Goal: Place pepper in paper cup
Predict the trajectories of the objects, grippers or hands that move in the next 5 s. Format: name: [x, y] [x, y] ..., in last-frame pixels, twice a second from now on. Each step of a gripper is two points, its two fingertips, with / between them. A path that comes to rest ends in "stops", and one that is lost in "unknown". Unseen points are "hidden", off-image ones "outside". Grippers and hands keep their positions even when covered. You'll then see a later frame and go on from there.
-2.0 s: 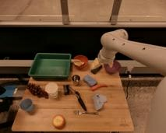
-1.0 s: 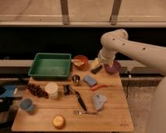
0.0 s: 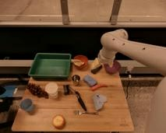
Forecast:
robot's right gripper: [94, 68]/[111, 66] [93, 65]/[109, 61] [93, 68]/[110, 65] [90, 78]/[105, 77] [90, 78]/[105, 78] [92, 83]/[105, 80] [97, 86]/[109, 83] [97, 86]/[109, 83] [96, 87]/[107, 84] stops

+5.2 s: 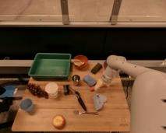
red chili pepper: [98, 87] [96, 87] [93, 88] [93, 88] [93, 88] [93, 88] [93, 89] [94, 90] [96, 94] [99, 97] [102, 95]
crumpled gray cloth: [99, 101] [99, 101] [99, 101] [99, 101] [99, 101] [99, 101] [99, 101] [99, 101] [106, 104] [113, 105] [116, 105]
robot's right gripper: [97, 89]/[108, 85] [96, 90]/[108, 85] [95, 90]/[107, 85] [94, 89]/[107, 83] [93, 84]/[106, 80] [91, 86]/[104, 83] [90, 88]/[104, 86] [90, 89]/[104, 87] [94, 89]/[101, 88] [96, 89]/[99, 88] [95, 88]/[98, 88]

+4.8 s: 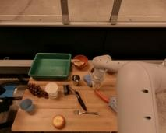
red chili pepper: [102, 96] [102, 94] [103, 90] [103, 86] [100, 76] [97, 70] [93, 64] [85, 63] [79, 63] [78, 63] [75, 64]
robot's right gripper: [95, 89]/[98, 88] [95, 86]/[99, 86] [96, 81]/[99, 80] [96, 76]/[99, 76] [94, 67]/[97, 67] [91, 58]/[94, 58] [89, 53]/[92, 54] [81, 53]/[84, 53] [74, 54]/[76, 53] [74, 54]/[76, 54] [70, 53]/[72, 53]

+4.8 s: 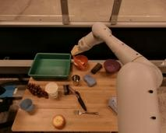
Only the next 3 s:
red chili pepper: [78, 63] [70, 65] [62, 67] [57, 71] [52, 75] [48, 79] [46, 83]
robot's right gripper: [73, 53]/[76, 53] [62, 53]/[64, 53] [54, 58]/[56, 58] [49, 65]/[51, 64] [44, 67]/[47, 66] [40, 71]/[42, 70] [38, 75]/[41, 74]

